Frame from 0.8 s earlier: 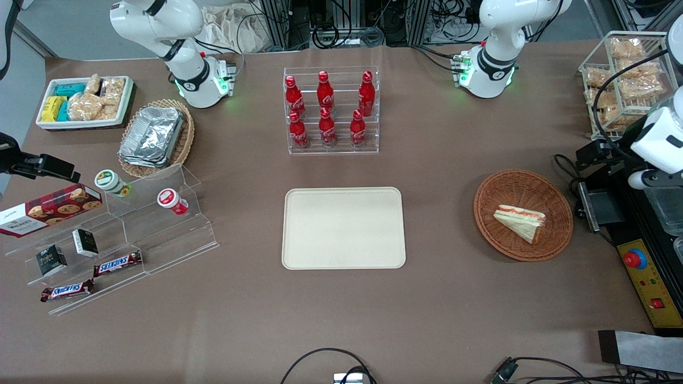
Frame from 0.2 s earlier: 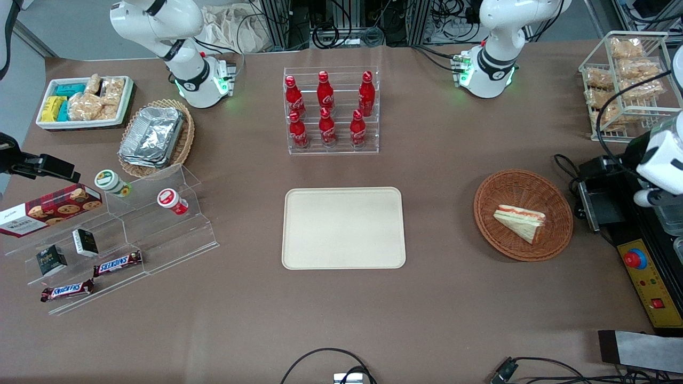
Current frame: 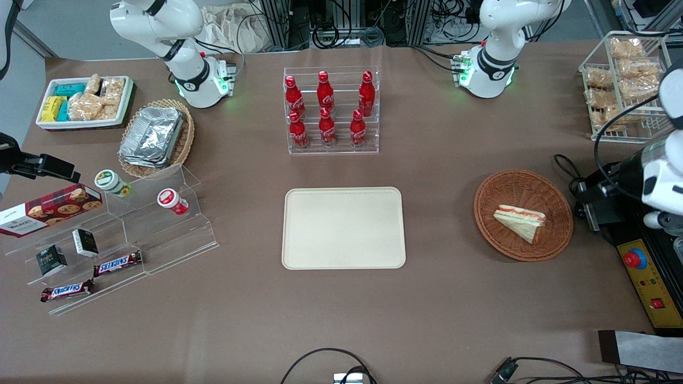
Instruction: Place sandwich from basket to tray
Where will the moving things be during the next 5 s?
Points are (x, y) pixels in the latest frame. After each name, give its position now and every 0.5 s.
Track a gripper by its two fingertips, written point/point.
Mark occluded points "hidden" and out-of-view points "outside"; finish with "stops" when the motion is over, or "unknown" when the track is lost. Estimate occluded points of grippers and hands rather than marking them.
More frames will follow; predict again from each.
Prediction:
wrapped triangular sandwich: (521, 222) (521, 222) (521, 222) (521, 222) (515, 221) (506, 221) (498, 220) (463, 215) (435, 209) hidden hidden
gripper: (580, 198)/(615, 184) (553, 231)/(574, 209) (538, 239)/(556, 216) (522, 231)/(539, 210) (521, 226)/(535, 211) (526, 221)/(533, 213) (508, 225)/(513, 220) (462, 218)/(467, 213) (438, 214)/(443, 209) (407, 212)/(414, 210) (388, 219)/(394, 217)

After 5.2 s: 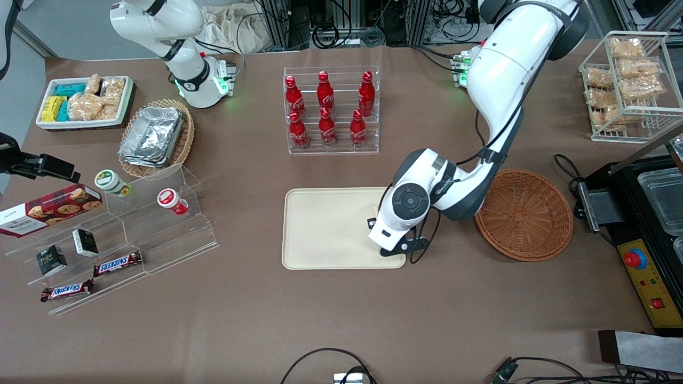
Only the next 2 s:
gripper: (385, 224)/(394, 222) (372, 223)/(400, 217) (403, 224)/(434, 213) (438, 186)/(470, 175) (493, 172)/(529, 163)

